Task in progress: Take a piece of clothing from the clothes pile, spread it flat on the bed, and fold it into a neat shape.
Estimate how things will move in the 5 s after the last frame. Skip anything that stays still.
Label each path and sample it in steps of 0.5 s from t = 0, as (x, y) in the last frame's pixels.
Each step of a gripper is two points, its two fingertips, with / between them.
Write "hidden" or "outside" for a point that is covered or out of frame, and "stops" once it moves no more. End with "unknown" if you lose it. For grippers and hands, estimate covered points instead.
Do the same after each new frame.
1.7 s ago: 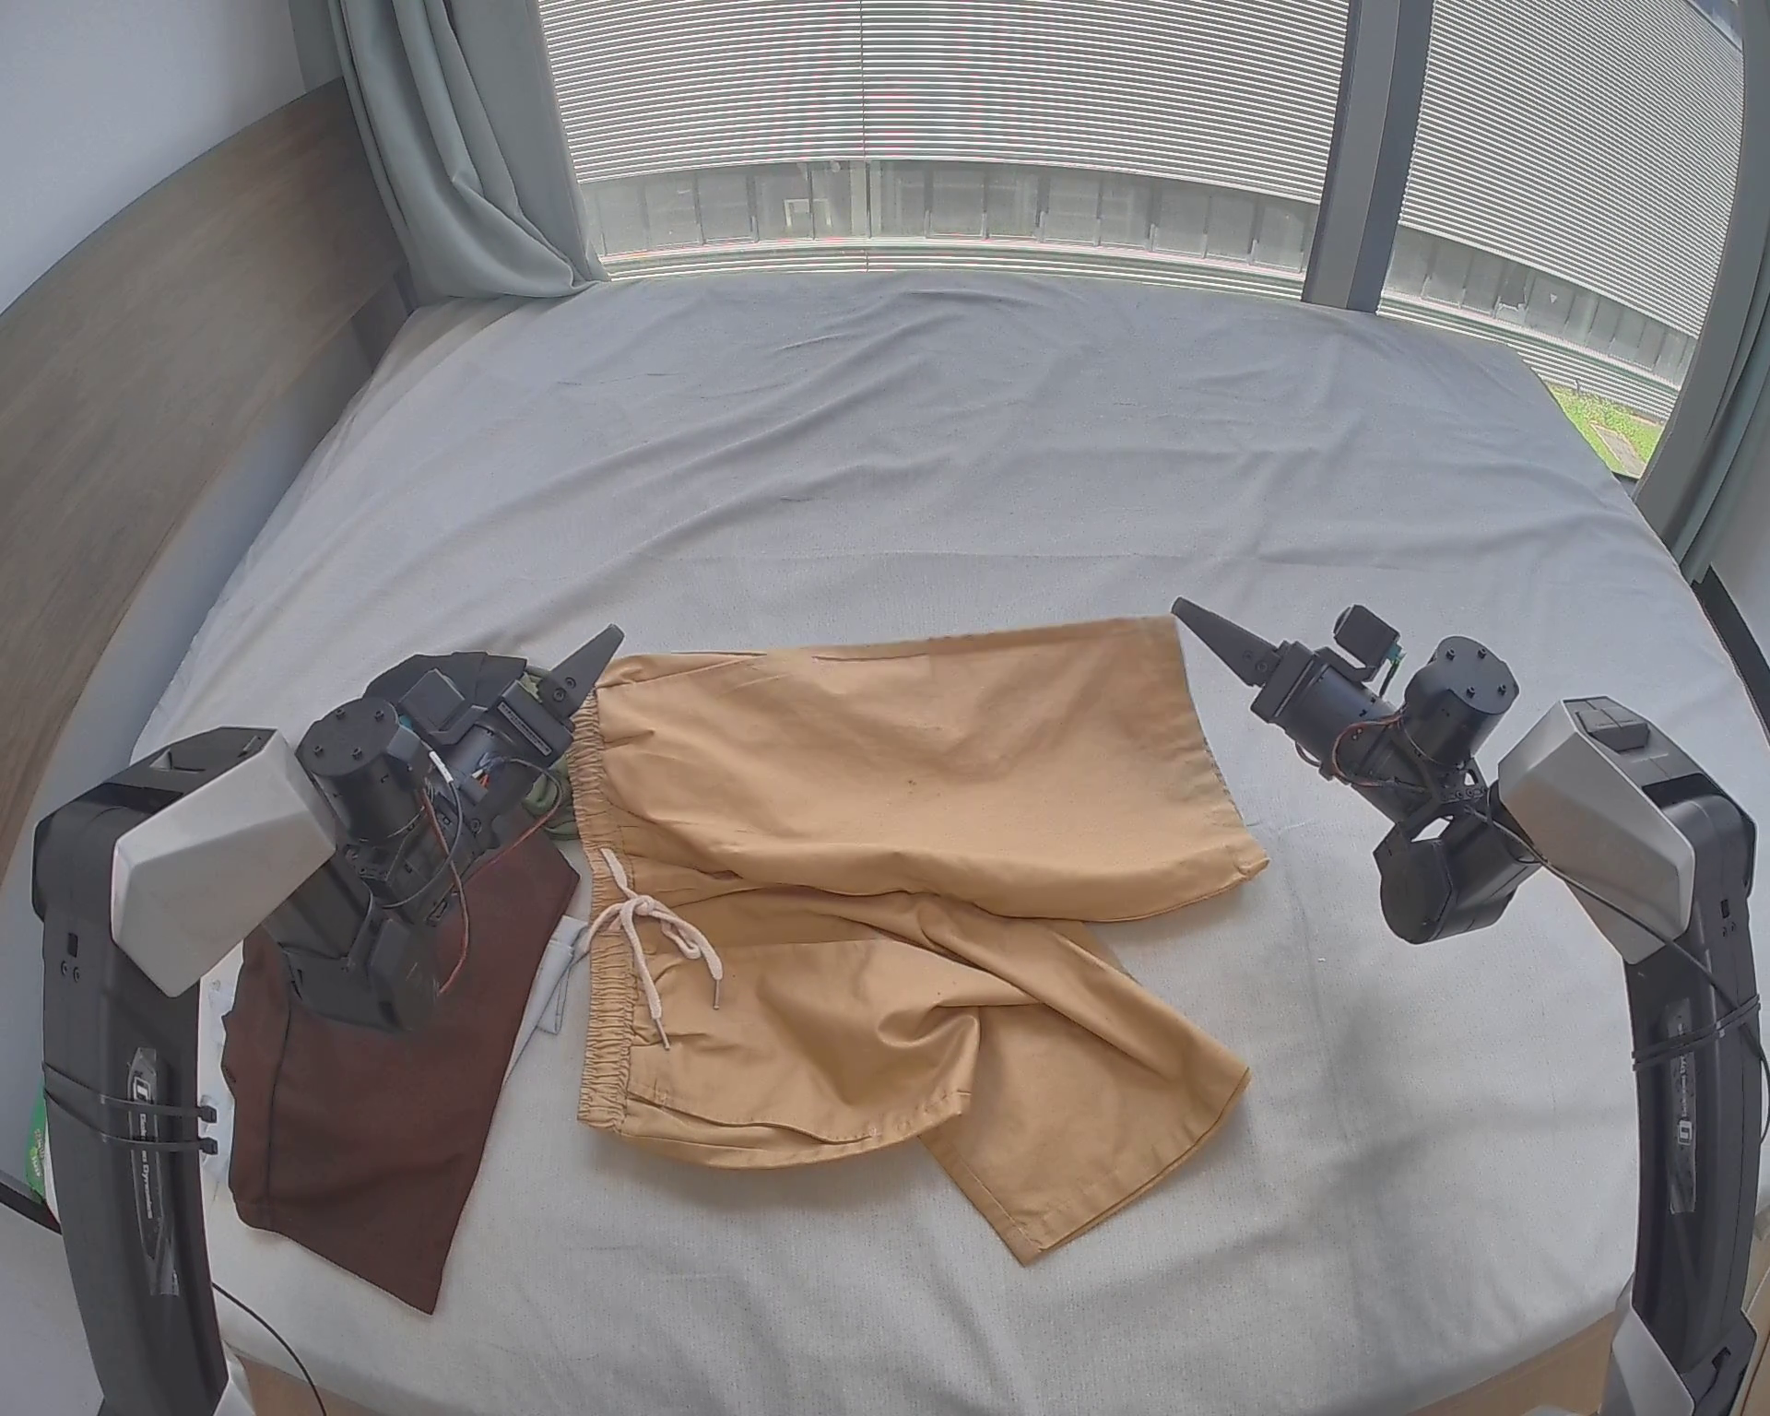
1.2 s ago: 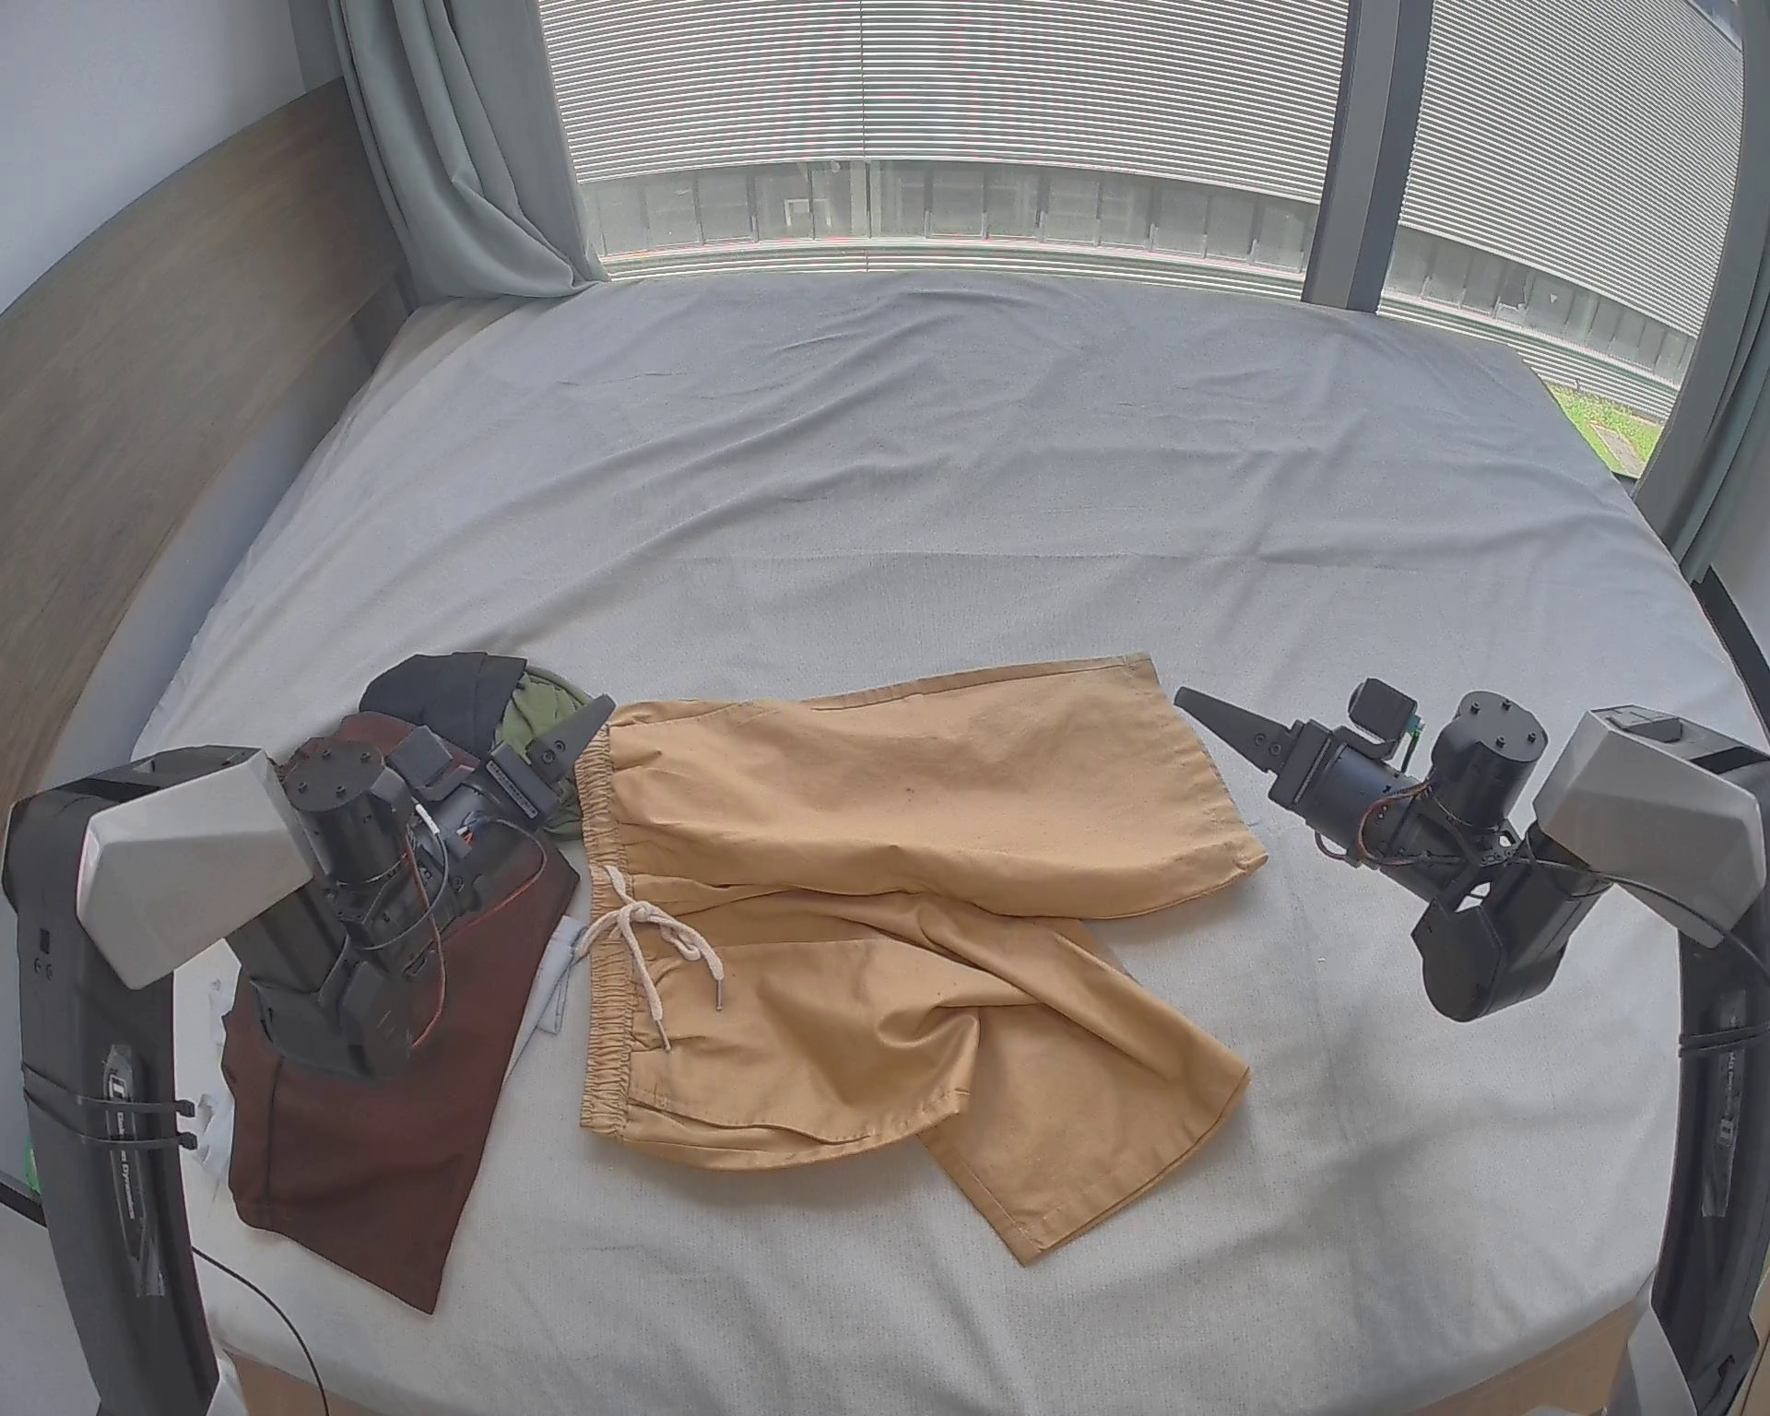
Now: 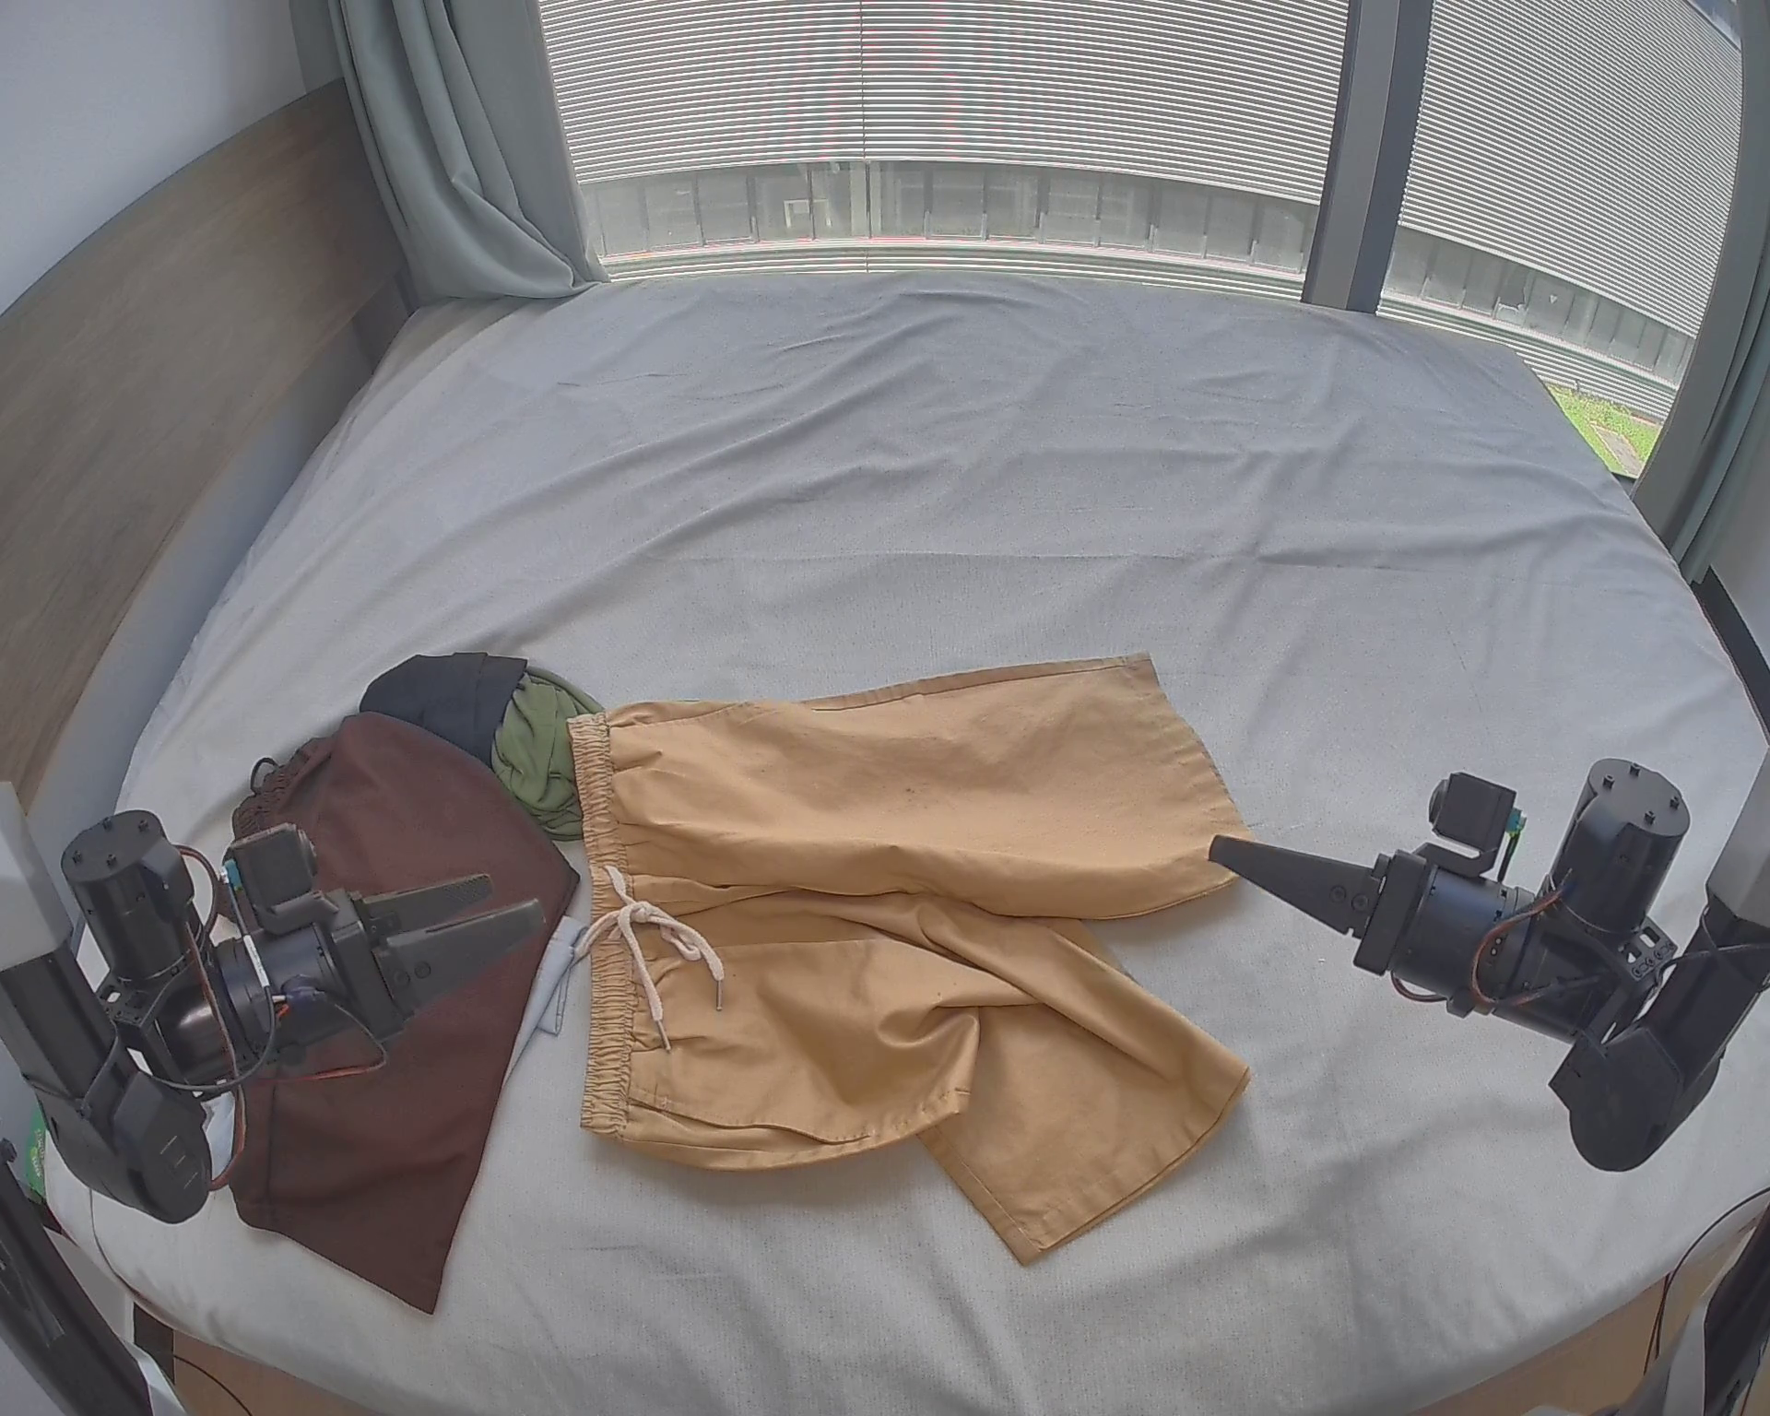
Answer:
robot's left gripper: (487, 885)/(534, 913) (499, 943)/(559, 1001) (505, 965)/(565, 1020) (508, 971)/(567, 1025) (510, 974)/(569, 1028) stops
robot's right gripper: (1217, 841)/(1251, 845) (1217, 953)/(1257, 941) (1211, 1008)/(1257, 999) (1202, 1055)/(1252, 1052) (1198, 1092)/(1252, 1094) (1194, 1105)/(1251, 1116) (1163, 1068)/(1220, 1094) (1168, 985)/(1220, 1030) (1196, 1000)/(1220, 1021) (1227, 950)/(1229, 952) (1257, 893)/(1259, 896)

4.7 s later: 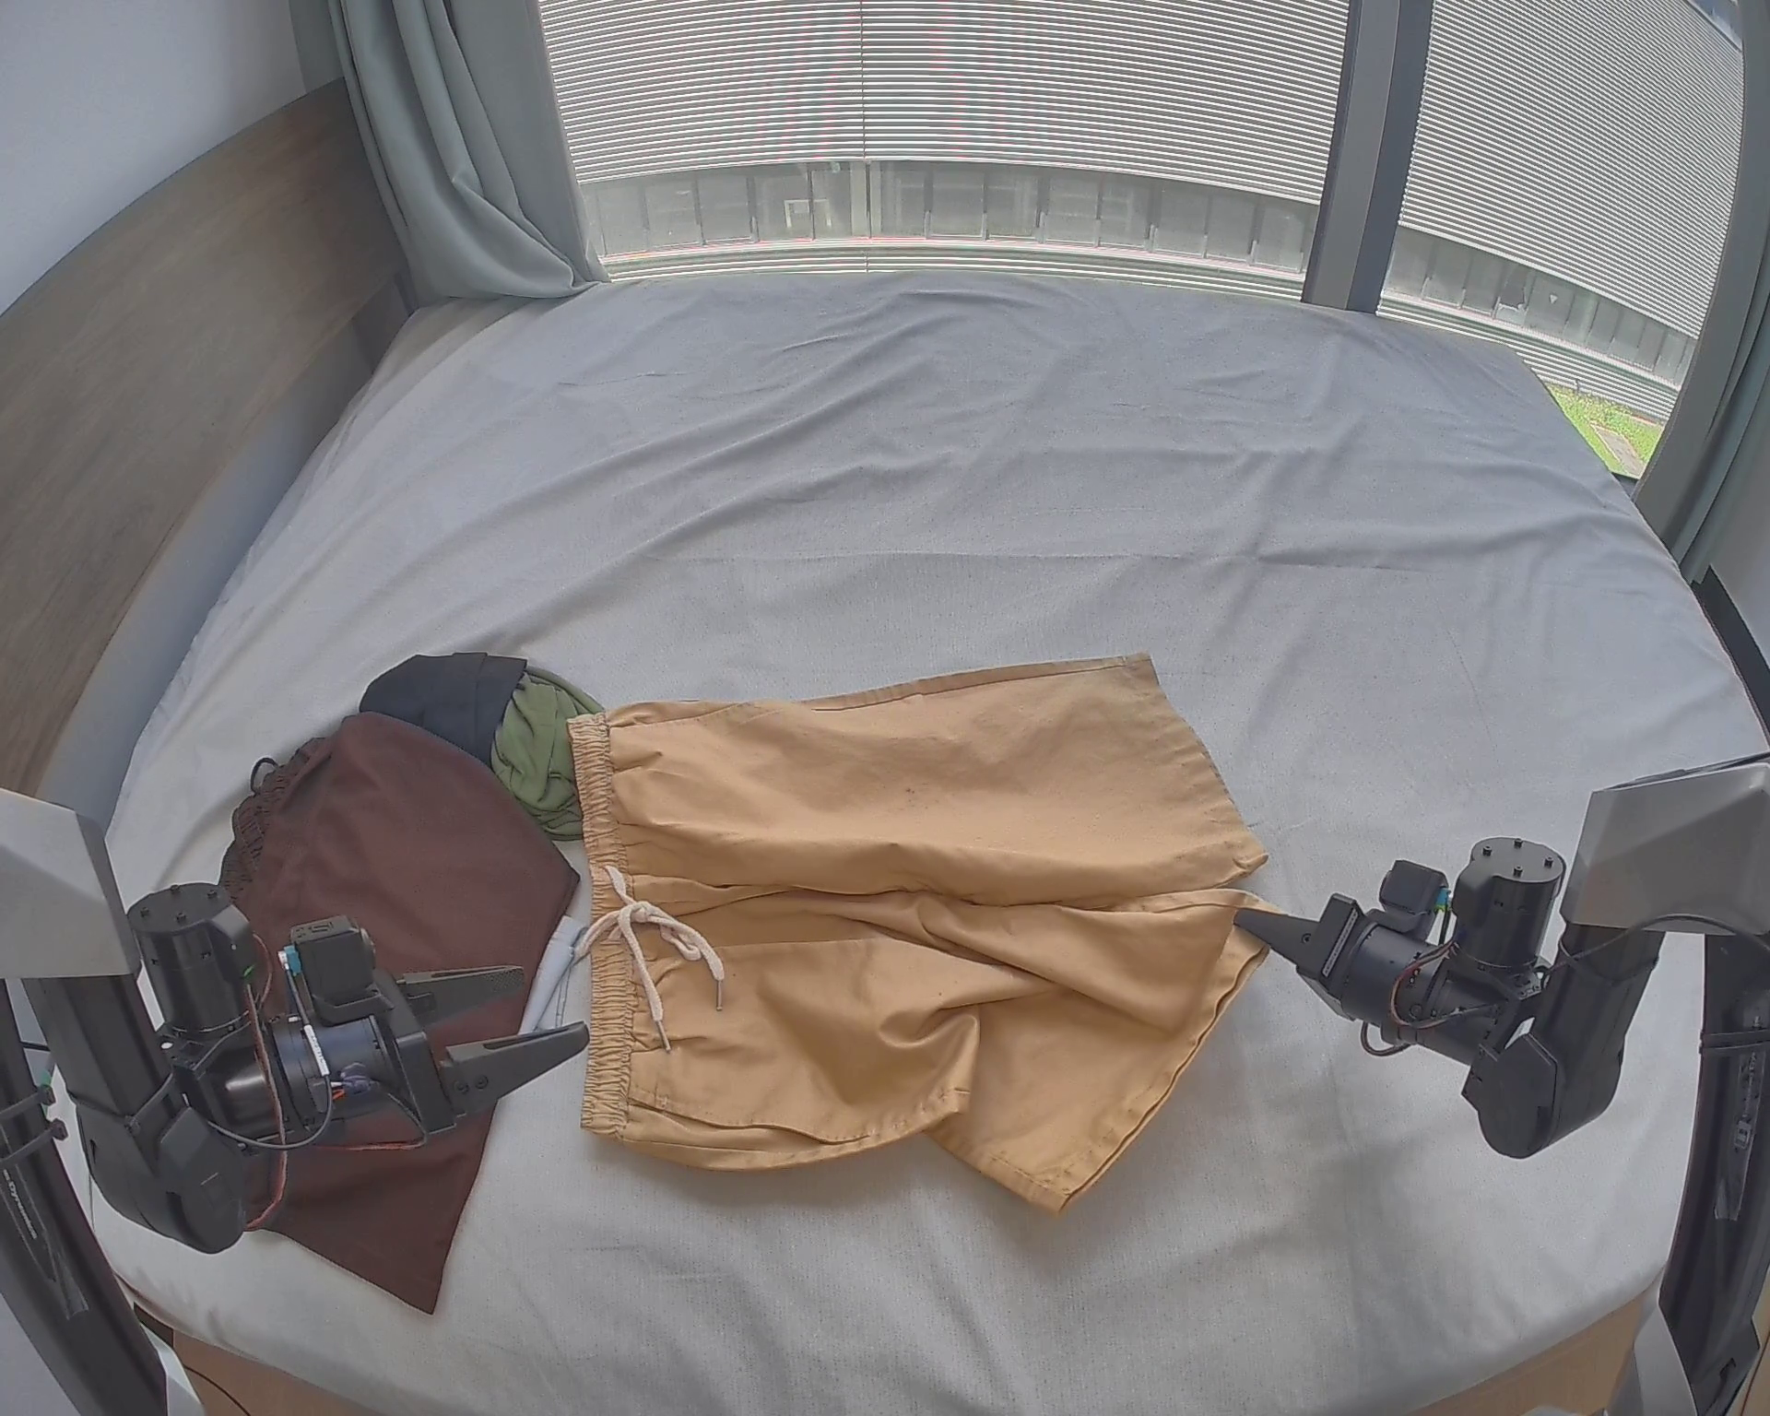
robot's right gripper: (1240, 912)/(1242, 914) (1261, 881)/(1263, 883) (1265, 862)/(1267, 864) (1253, 864)/(1263, 872) (1246, 845)/(1302, 872) (1201, 1009)/(1270, 1003) (1188, 1147)/(1261, 1129) (1150, 1180)/(1224, 1164) (1106, 1170)/(1179, 1169) (1142, 1158)/(1153, 1158) (1147, 1160)/(1152, 1160)

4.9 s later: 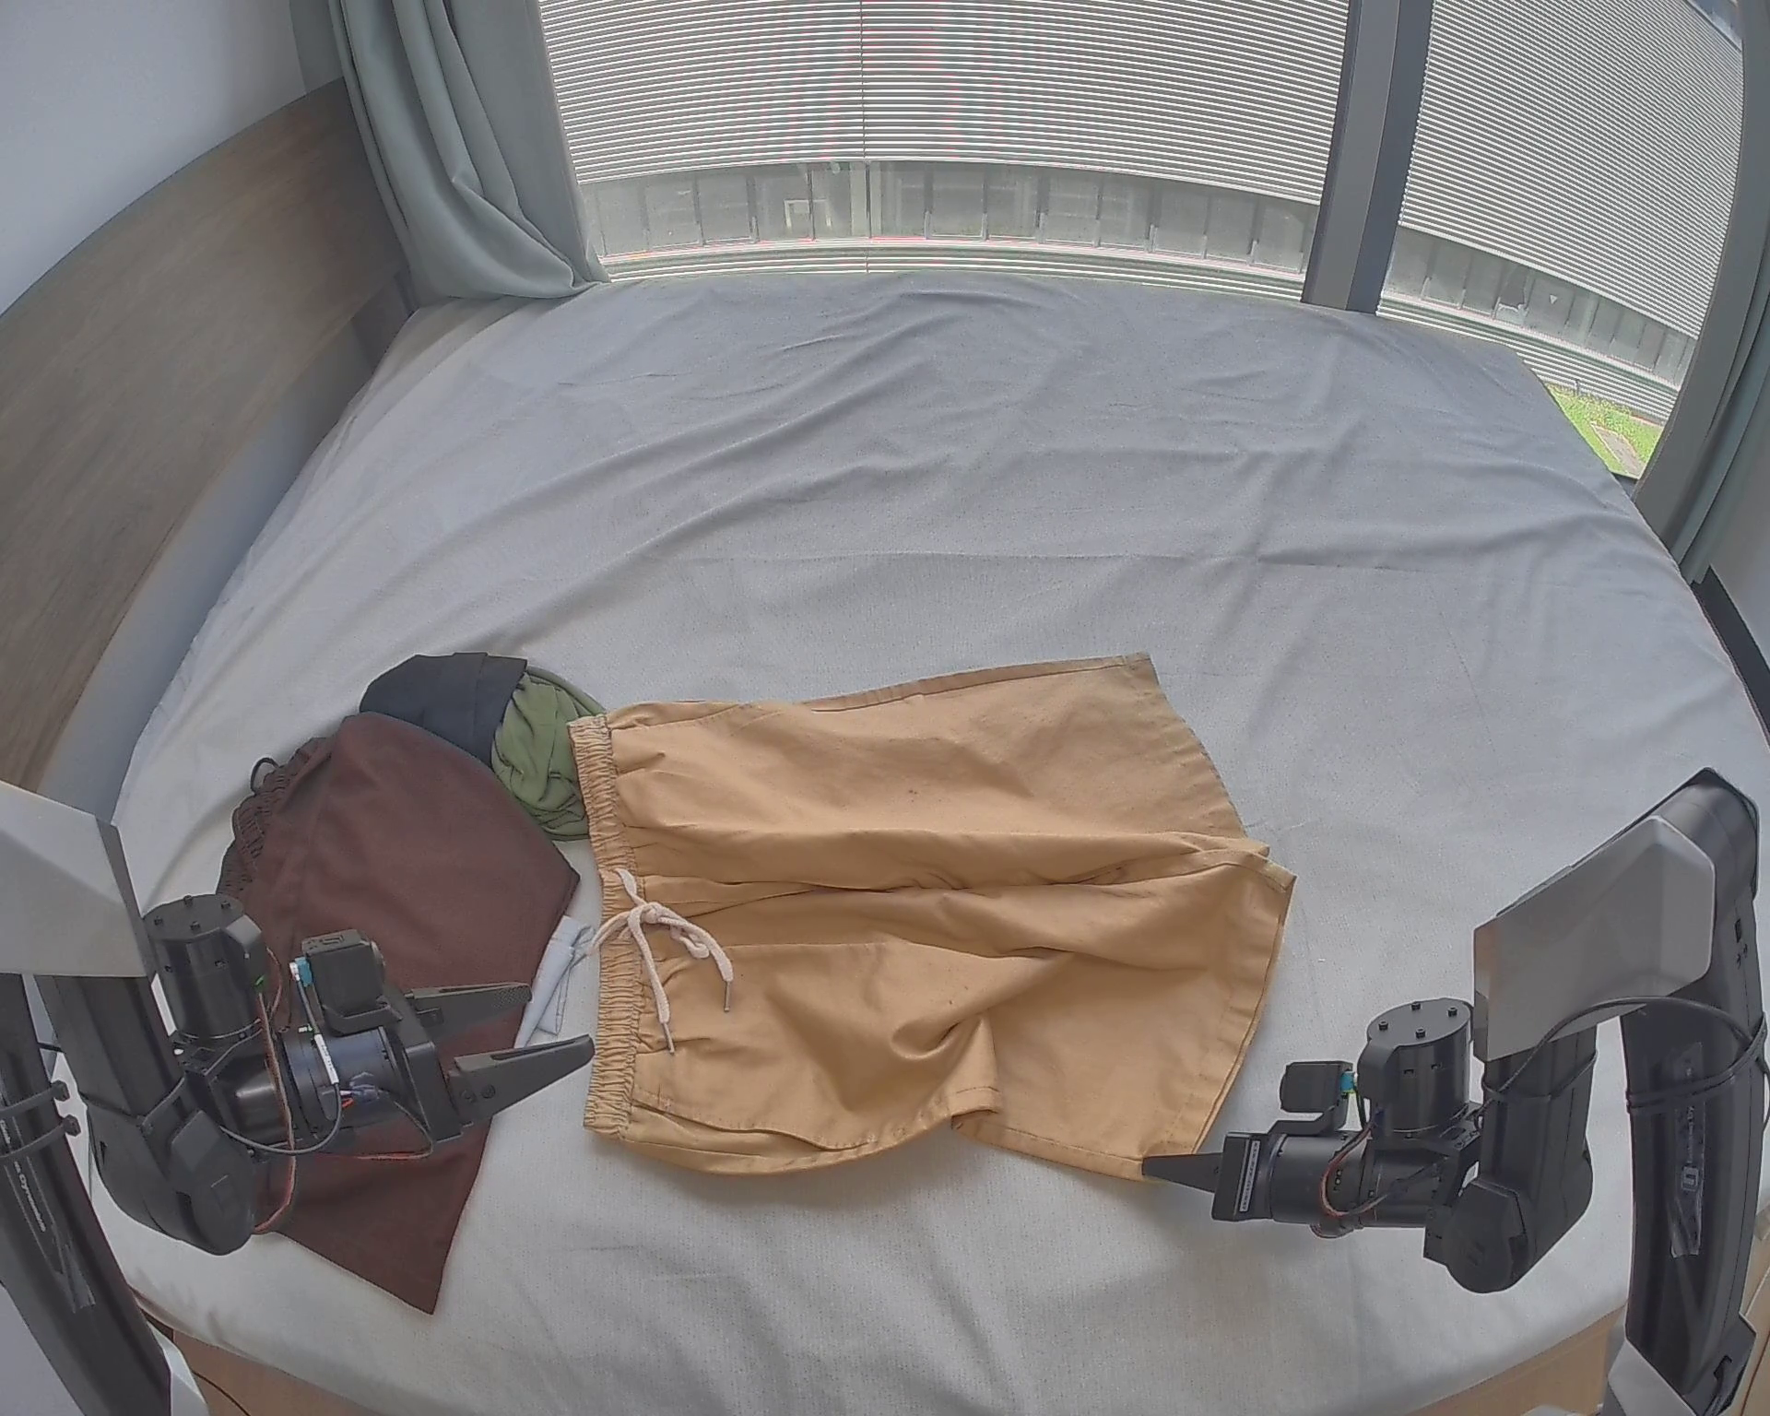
tan drawstring shorts: (926, 918) (926, 918) (926, 918) (926, 918) (926, 918) (928, 920) (932, 928) (934, 940) (933, 954) (932, 968) (929, 982)
robot's left gripper: (527, 993)/(586, 1047) (539, 1030)/(598, 1076) (556, 1074)/(615, 1114) (571, 1104)/(633, 1130) (598, 1110)/(665, 1124) (626, 1118)/(644, 1121) (630, 1119)/(635, 1120) (610, 1109)/(615, 1110) (590, 1117)/(595, 1118) (586, 1148)/(591, 1150) (587, 1177)/(592, 1180)
robot's right gripper: (1147, 1160)/(1151, 1160) (1149, 1160)/(1153, 1160) (1149, 1160)/(1153, 1160) (1149, 1160)/(1153, 1160) (1150, 1160)/(1154, 1160) (1151, 1161)/(1155, 1161) (1196, 1174)/(1201, 1172) (1246, 1162)/(1250, 1161) (1263, 1178)/(1267, 1177) (1269, 1184)/(1274, 1182) (1270, 1191)/(1274, 1188)

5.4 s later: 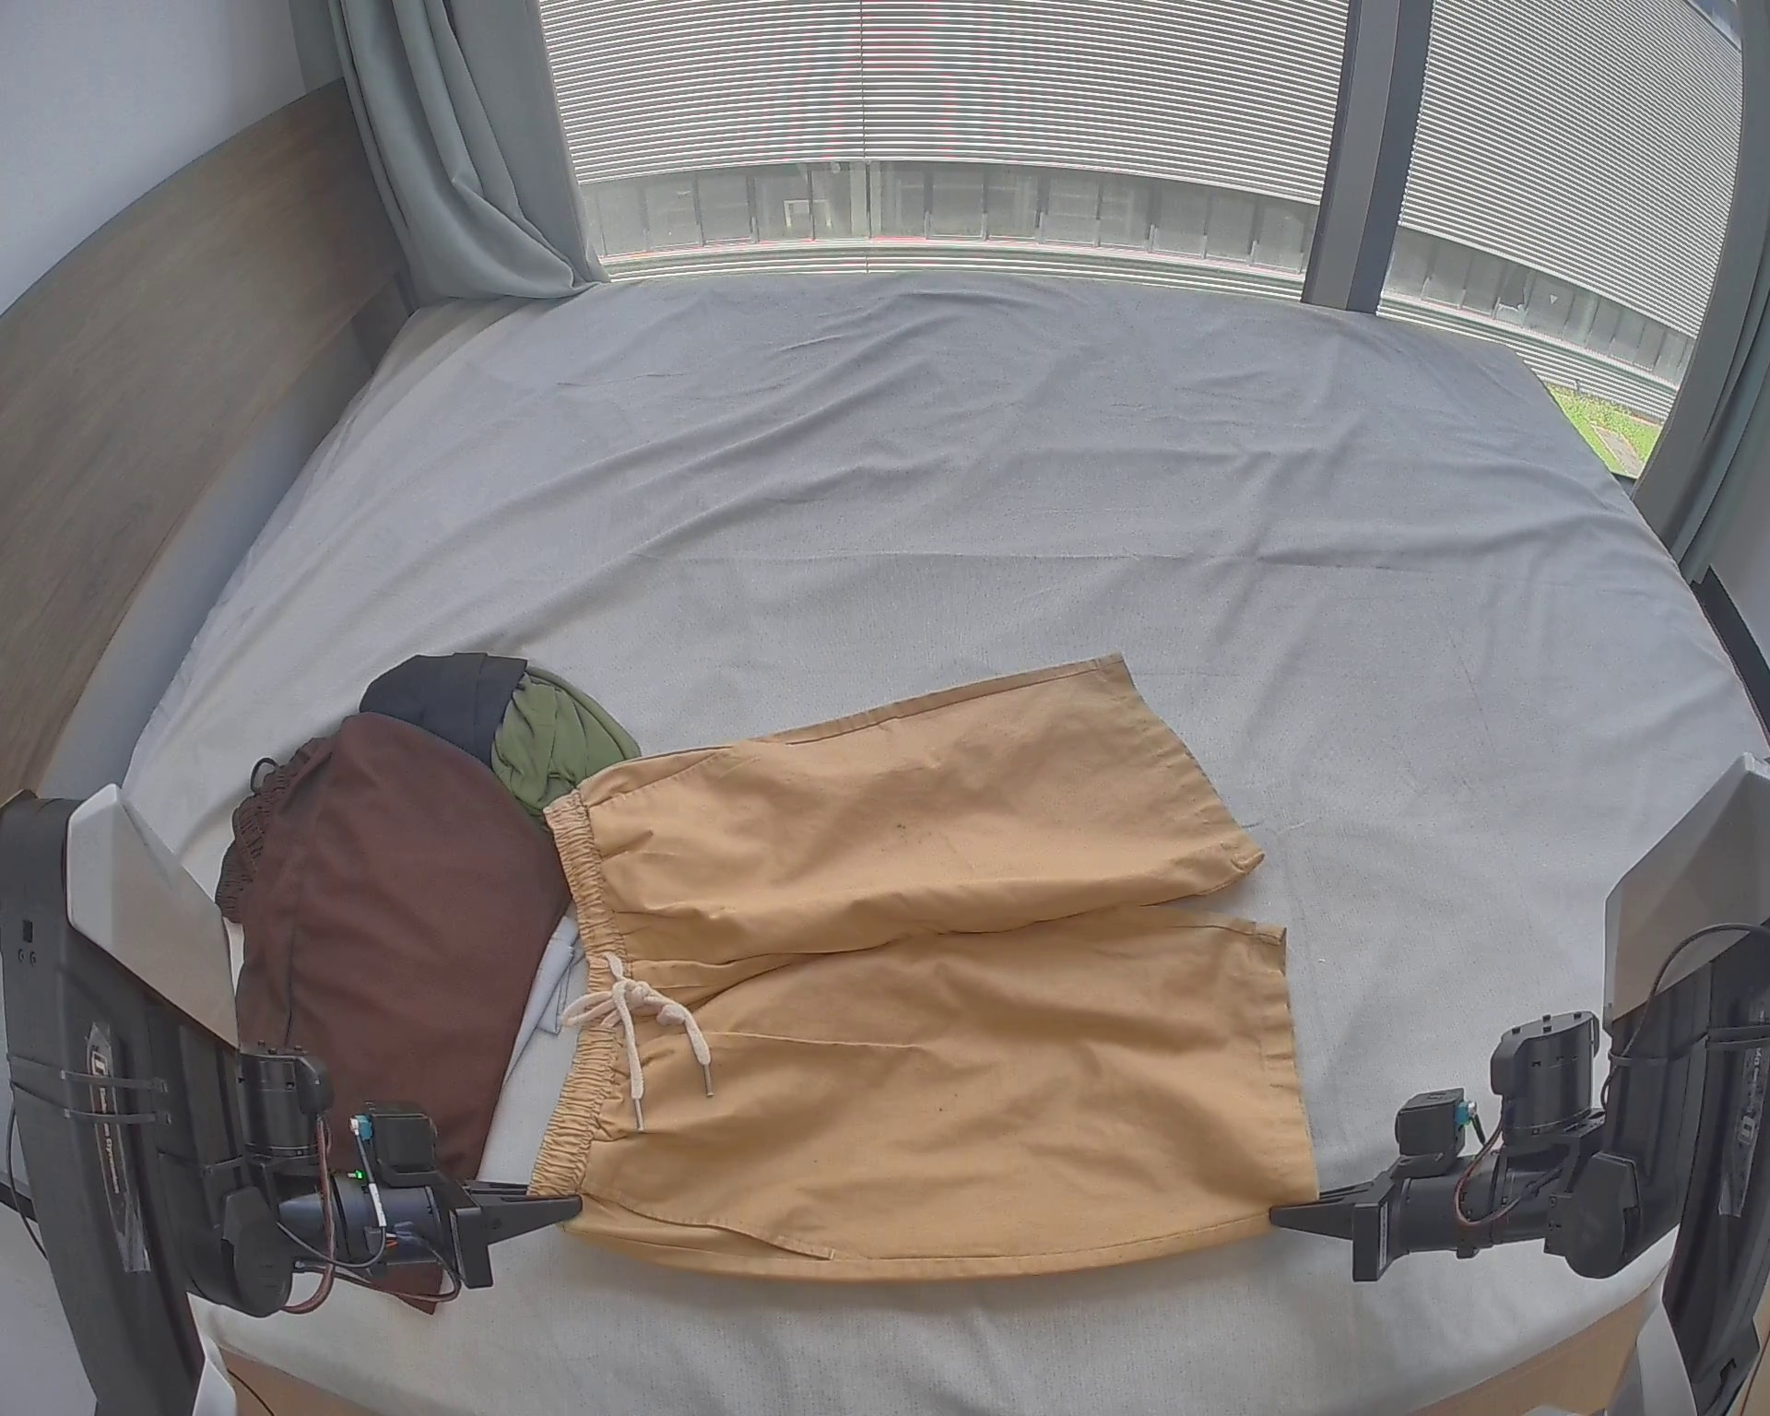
tan drawstring shorts: (926, 993) (924, 1009) (924, 1004) (920, 994) (918, 985) (918, 979) (917, 950) (908, 911) (896, 877) (899, 866) (921, 846)
robot's left gripper: (571, 1202)/(576, 1206) (574, 1241)/(579, 1246) (575, 1203)/(580, 1207) (577, 1140)/(581, 1144) (566, 1107)/(570, 1112) (558, 1085)/(562, 1090) (555, 1028)/(559, 1032) (542, 962)/(546, 963) (534, 940)/(539, 942) (517, 930)/(521, 932) (515, 931)/(520, 932)
robot's right gripper: (1275, 1208)/(1279, 1205) (1278, 1227)/(1281, 1223) (1281, 1165)/(1284, 1161) (1278, 1133)/(1281, 1129) (1278, 1113)/(1281, 1110) (1286, 1108)/(1289, 1104) (1300, 1048)/(1303, 1044) (1315, 931)/(1317, 929) (1315, 870)/(1317, 868) (1295, 829)/(1298, 827) (1295, 745)/(1298, 743)

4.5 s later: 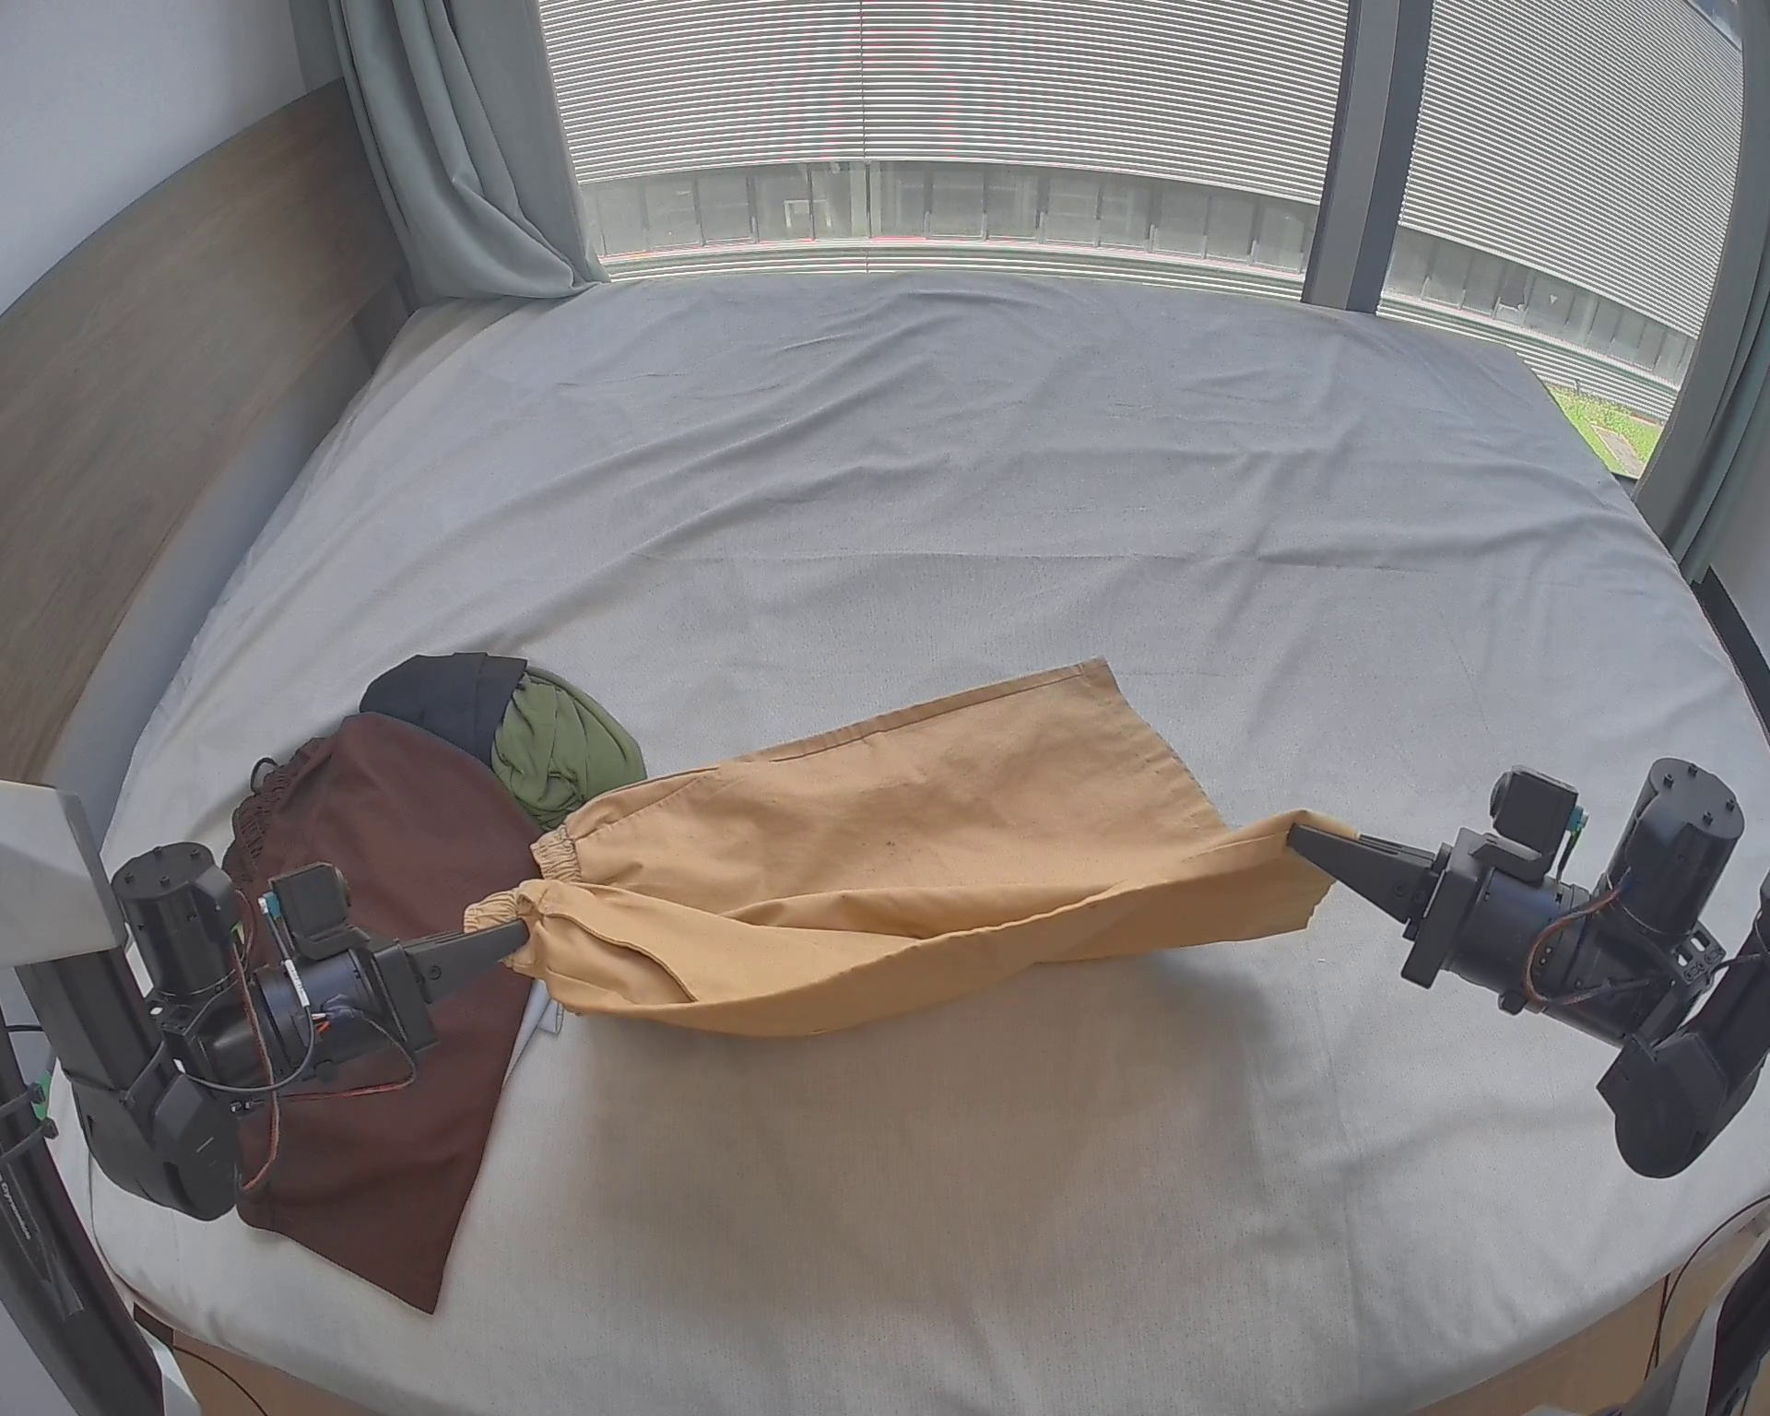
tan drawstring shorts: (899, 866) (921, 846) (932, 838) (933, 829) (923, 829) (914, 828) (904, 827) (882, 819) stops
robot's left gripper: (517, 930)/(521, 932) (515, 931)/(520, 932) (513, 900)/(517, 900) (527, 897)/(531, 896) (542, 883)/(546, 881) (541, 848)/(545, 845) (548, 843)/(552, 840) (527, 868)/(580, 832) (512, 830)/(564, 792) (510, 824)/(562, 787) (508, 832)/(564, 803)
robot's right gripper: (1295, 829)/(1298, 827) (1295, 745)/(1298, 743) (1261, 683)/(1264, 683) (1217, 643)/(1220, 643) (1186, 629)/(1188, 630) (1163, 631)/(1166, 631) (1146, 631)/(1149, 632) (1118, 630)/(1163, 636) (1105, 672)/(1159, 682) (1125, 765)/(1183, 771) (1141, 881)/(1200, 887)

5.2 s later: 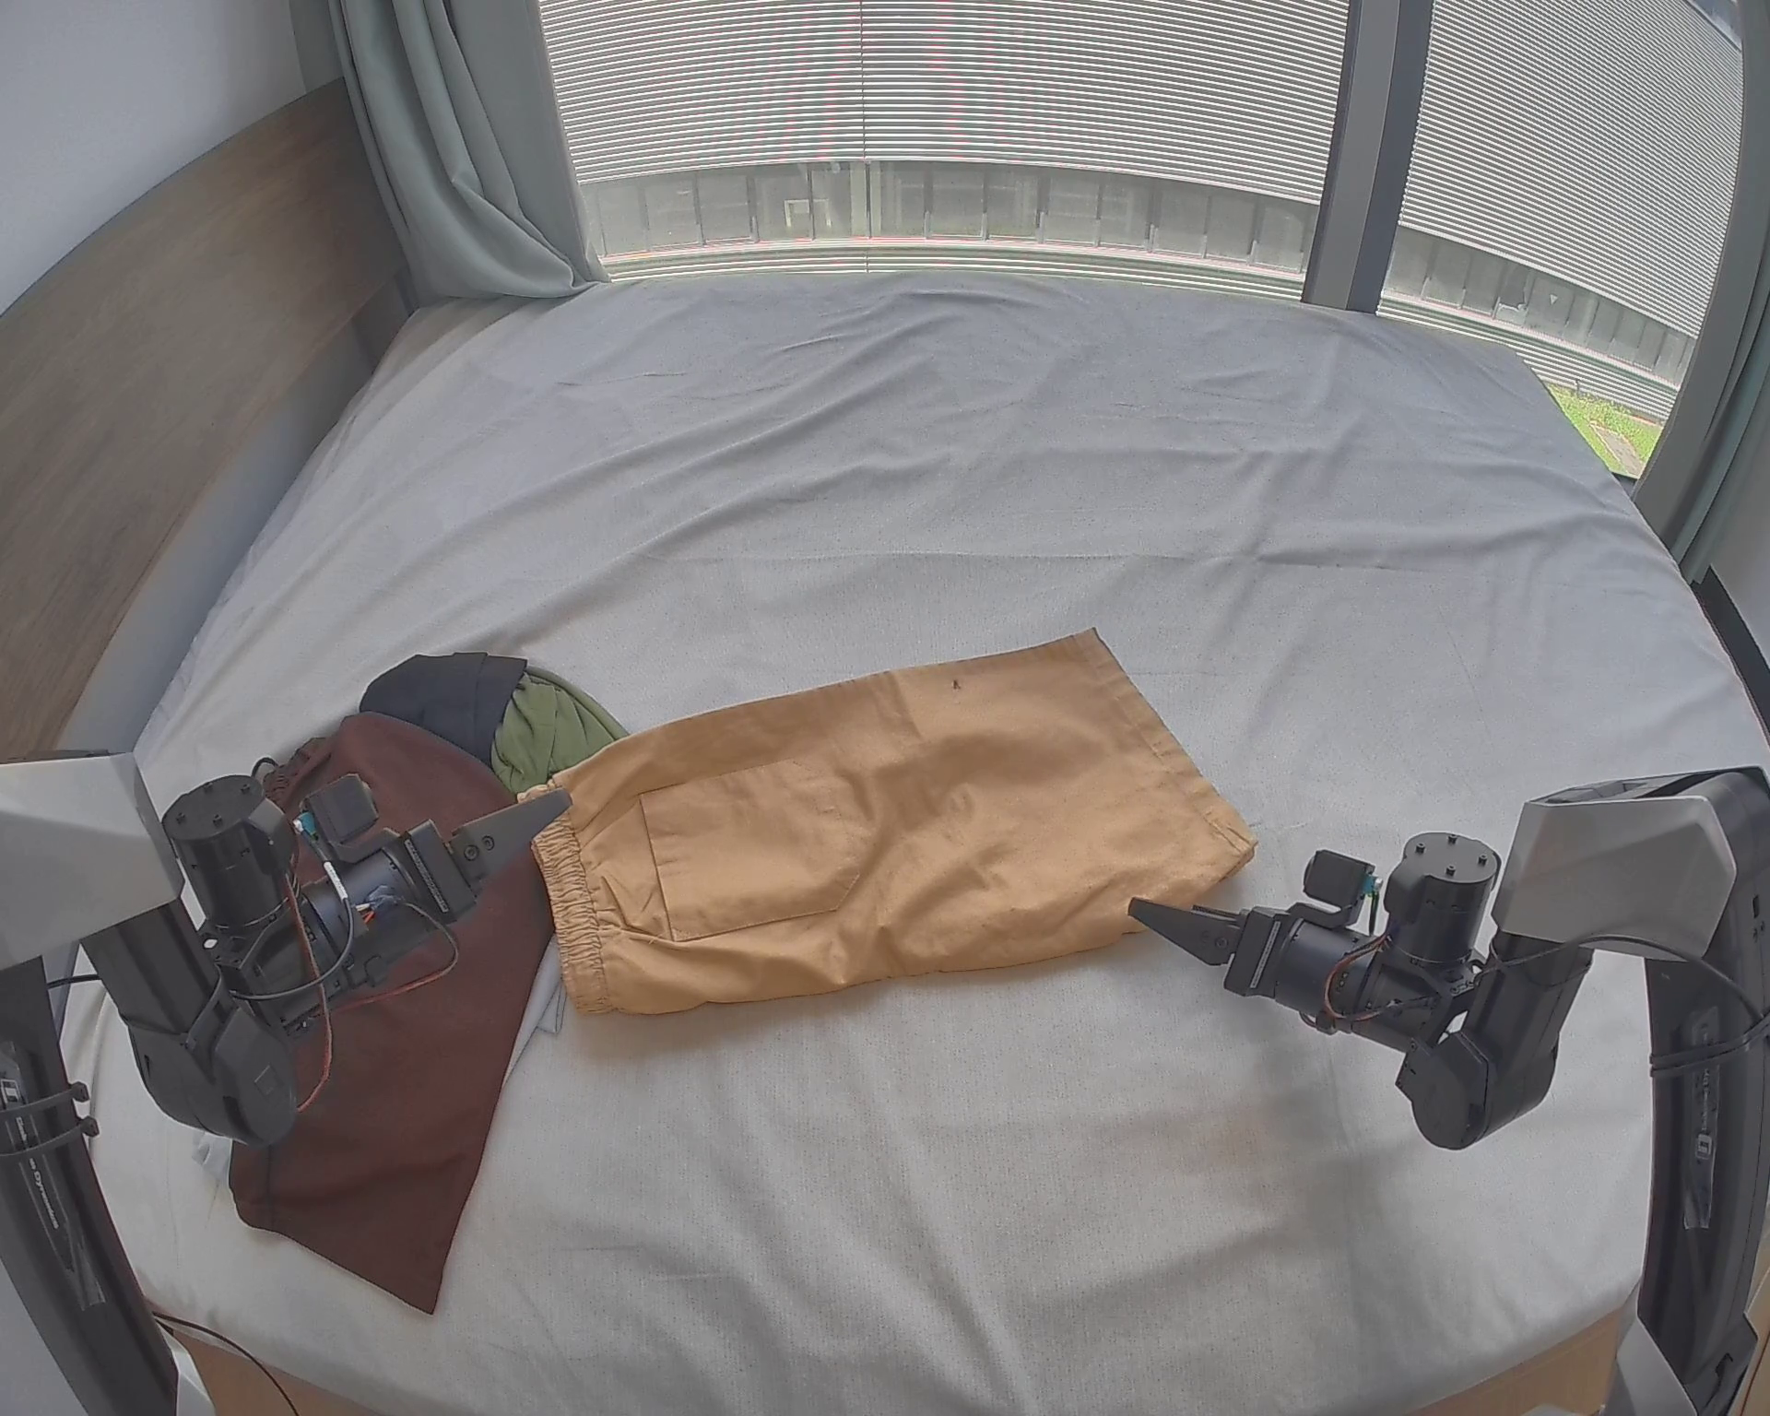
tan drawstring shorts: (882, 827) (882, 827) (882, 827) (882, 827) (882, 829) (890, 839) (907, 862) (945, 914) (975, 955) (984, 970) (985, 973)
robot's left gripper: (508, 833)/(564, 803) (510, 837)/(566, 807) (507, 834)/(564, 804) (507, 833)/(563, 803) (507, 833)/(563, 803) (511, 838)/(566, 808) (530, 856)/(583, 829) (534, 869)/(592, 853) (547, 887)/(599, 876) (553, 900)/(604, 904) (549, 893)/(602, 897)
robot's right gripper: (1135, 901)/(1195, 907) (1088, 937)/(1152, 940) (1024, 915)/(1090, 925) (1006, 897)/(1073, 908) (1033, 904)/(1060, 908) (1046, 911)/(1050, 912) (1061, 950)/(1066, 951) (1104, 1007)/(1109, 1007) (1140, 1075)/(1145, 1075) (1135, 1094)/(1156, 1095) (1105, 1209)/(1185, 1194)

